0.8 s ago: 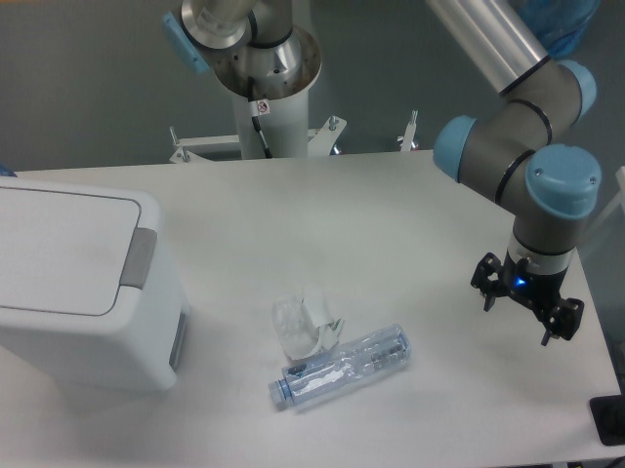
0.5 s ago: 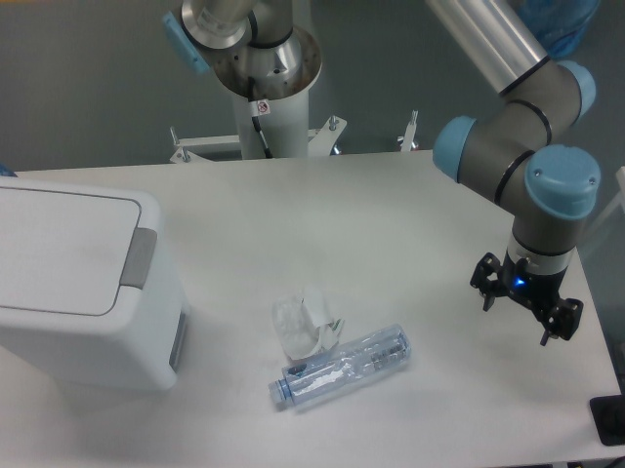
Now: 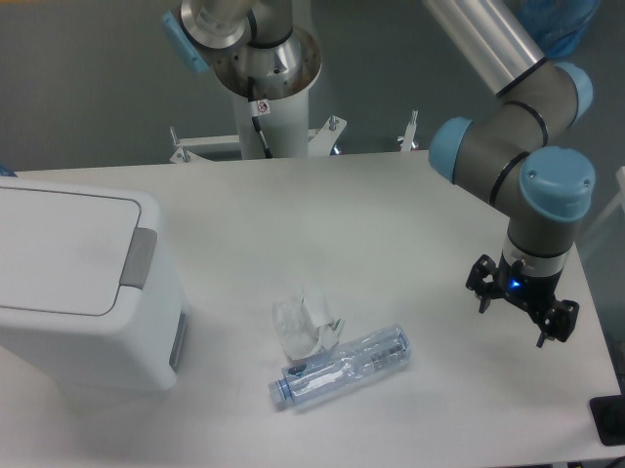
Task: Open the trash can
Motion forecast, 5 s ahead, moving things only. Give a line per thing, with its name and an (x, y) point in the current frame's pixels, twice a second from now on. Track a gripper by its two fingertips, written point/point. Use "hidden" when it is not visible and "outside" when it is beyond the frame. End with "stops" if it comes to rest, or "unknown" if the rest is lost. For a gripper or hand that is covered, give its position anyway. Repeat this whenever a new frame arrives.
gripper: (543, 342)/(489, 310) (523, 333)/(465, 308) (480, 325)/(419, 302) (420, 326)/(349, 311) (339, 313)/(267, 298) (269, 276)/(198, 257) (223, 285)/(153, 262) (213, 290)/(143, 266) (214, 293)/(145, 270) (214, 293)/(145, 269) (251, 299)/(179, 276)

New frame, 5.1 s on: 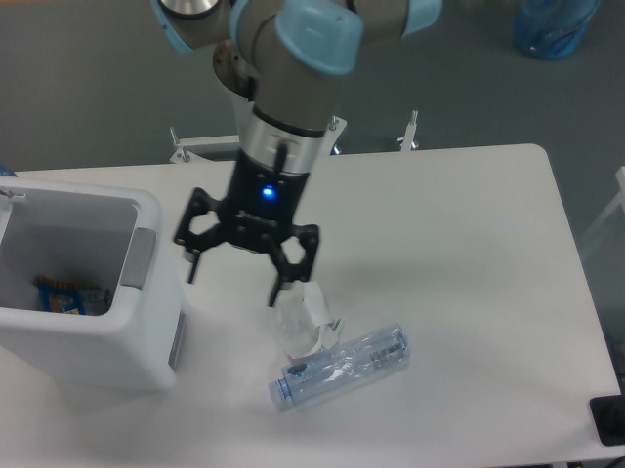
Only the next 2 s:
gripper: (271, 301)/(198, 280) (363, 328)/(295, 309) (473, 329)/(408, 309) (518, 358)/(457, 328) (531, 361)/(472, 325)

